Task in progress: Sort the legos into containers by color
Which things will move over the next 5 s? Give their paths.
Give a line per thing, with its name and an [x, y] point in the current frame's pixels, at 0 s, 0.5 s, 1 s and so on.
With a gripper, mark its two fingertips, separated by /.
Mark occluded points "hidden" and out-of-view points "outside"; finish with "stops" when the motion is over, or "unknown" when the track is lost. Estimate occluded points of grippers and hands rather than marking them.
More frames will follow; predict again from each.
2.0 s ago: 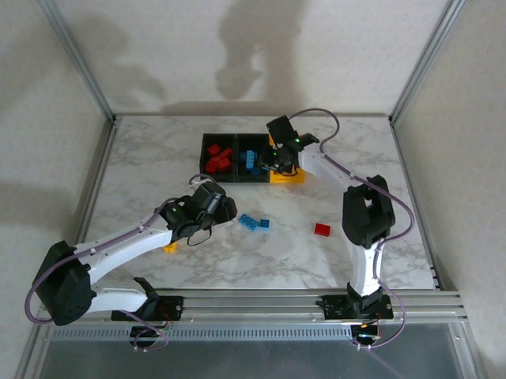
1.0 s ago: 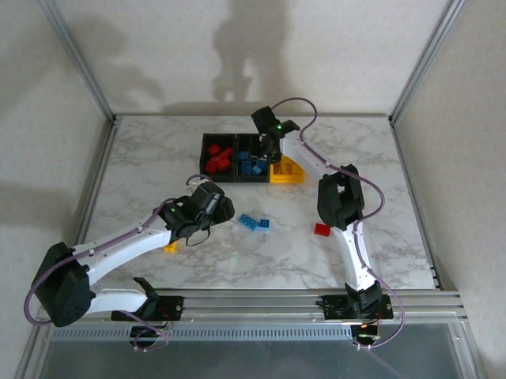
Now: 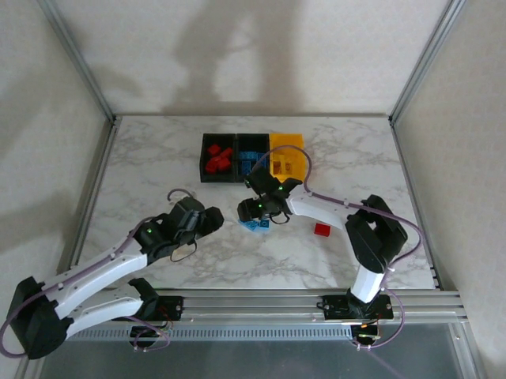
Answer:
long blue lego brick: [249, 223] [248, 204] [247, 185] [247, 167] [250, 157] stops
robot's left gripper: [201, 223]/[218, 215] [198, 227]/[214, 218] [198, 228]/[214, 218] [206, 219]/[222, 210] [206, 219]/[222, 210] [208, 219]/[225, 211] [219, 216]/[235, 208] [216, 227]/[232, 219] [215, 228]/[230, 220] [214, 228]/[229, 219] [213, 224]/[229, 215]
robot's right gripper: [244, 215]/[260, 212] [237, 224]/[250, 219] [235, 217]/[243, 214] [239, 161]/[248, 161] [248, 147]/[256, 148] [245, 147]/[257, 148] [254, 160]/[269, 160] [258, 215]/[274, 214] [258, 224]/[270, 224] [261, 221]/[269, 221] [247, 170]/[256, 170]

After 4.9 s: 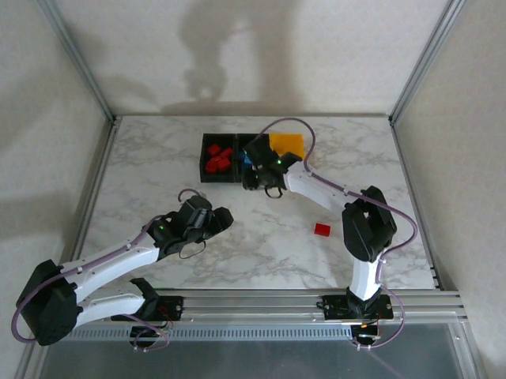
robot's left gripper: [213, 226]/[228, 217] [212, 224]/[227, 215] [211, 224]/[227, 215] [193, 219]/[211, 207] [162, 230]/[187, 213] [161, 246]/[186, 232] [174, 240]/[189, 233] [186, 230]/[194, 227] [231, 200]/[239, 198] [273, 168]/[280, 166] [285, 161]/[292, 160]
robot's right gripper: [249, 182]/[257, 182] [252, 145]/[260, 145] [252, 142]/[265, 143] [258, 147]/[272, 148] [272, 186]/[285, 186] [272, 187]/[285, 187] [272, 188]/[284, 188] [276, 186]/[288, 187] [302, 187]/[314, 191] [307, 193]/[320, 197] [310, 199]/[323, 202]

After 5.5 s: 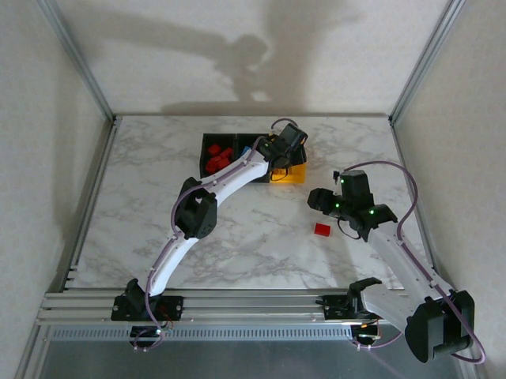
red lego brick: [322, 230] [322, 230] [322, 230] [322, 230] hidden hidden hidden [213, 154] [212, 159] stops
robot's left gripper: [285, 158]/[300, 155] [271, 162]/[289, 159] [248, 202]/[268, 200] [244, 211]/[264, 208] [230, 205]/[250, 199] [192, 208]/[210, 197] [184, 213]/[201, 200] [185, 216]/[202, 203] [186, 216]/[202, 204] [178, 201]/[203, 186] [134, 193]/[161, 178]
robot's right gripper: [312, 198]/[324, 202] [316, 205]/[333, 212] [317, 221]/[335, 229] [312, 229]/[327, 235] [309, 219]/[320, 223] [266, 176]/[278, 178] [223, 153]/[234, 154] [214, 151]/[227, 153] [216, 149]/[231, 151] [250, 149]/[271, 149] [342, 169]/[371, 178]

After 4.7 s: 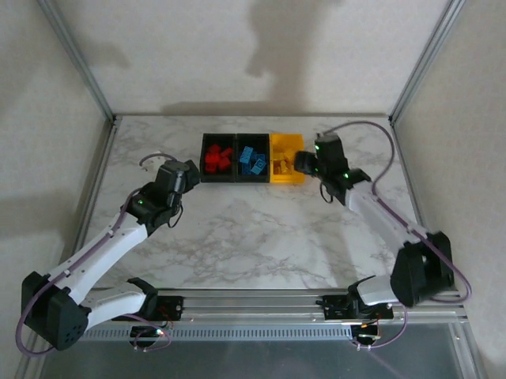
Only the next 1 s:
robot's left gripper: [160, 181]/[187, 166] [131, 200]/[158, 186] [130, 194]/[157, 181]
robot's right gripper: [300, 158]/[322, 161] [356, 178]/[383, 190] [348, 183]/[376, 191]

